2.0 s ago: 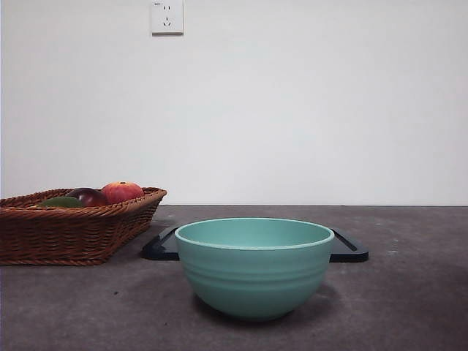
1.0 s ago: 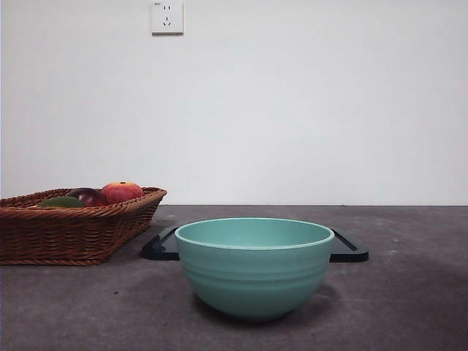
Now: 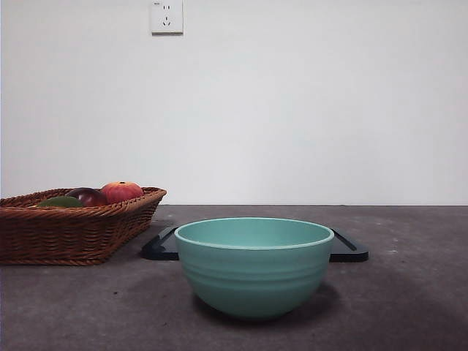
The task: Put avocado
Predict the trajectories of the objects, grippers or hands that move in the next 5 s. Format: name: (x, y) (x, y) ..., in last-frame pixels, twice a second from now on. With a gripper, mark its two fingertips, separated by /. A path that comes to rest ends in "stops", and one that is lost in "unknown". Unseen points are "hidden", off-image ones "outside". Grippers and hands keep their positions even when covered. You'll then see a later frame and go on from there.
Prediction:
left gripper: outside outside outside outside outside outside outside outside (9, 152)/(83, 121) (25, 206)/(94, 188) (35, 222)/(78, 213)

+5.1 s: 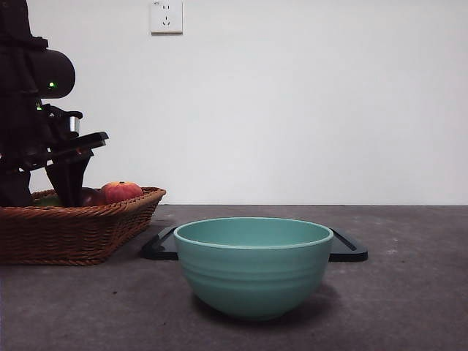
green avocado: (55, 215) (83, 151) (176, 124) (245, 195) (250, 257) (249, 257) (257, 262) stops
left gripper: (37, 225)/(75, 218) (58, 157)/(110, 155) (146, 129)/(207, 127) (214, 201)/(277, 201) (220, 262)/(287, 261) (216, 257)/(305, 252) outside outside outside outside outside
right gripper: outside outside outside outside outside outside outside outside outside (337, 148)/(410, 186) (293, 242)/(365, 257)

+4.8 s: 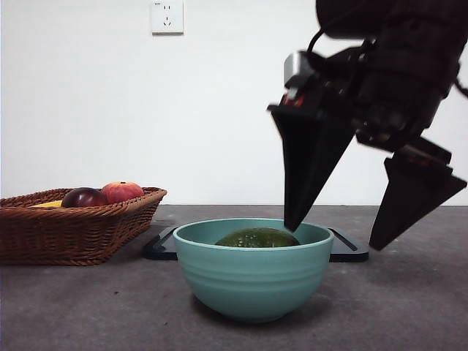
green avocado: (257, 262) (255, 259) (246, 214) (243, 196) (239, 207) (238, 215) stops
teal bowl: (253, 268) (253, 267) (248, 220) (245, 200) (243, 212) (243, 220) stops
right gripper: (290, 230)/(374, 249) (298, 261)/(351, 270) (297, 214)/(318, 217) (286, 196)/(292, 197) (264, 205)/(295, 211) (289, 122)/(348, 128) outside outside outside outside outside

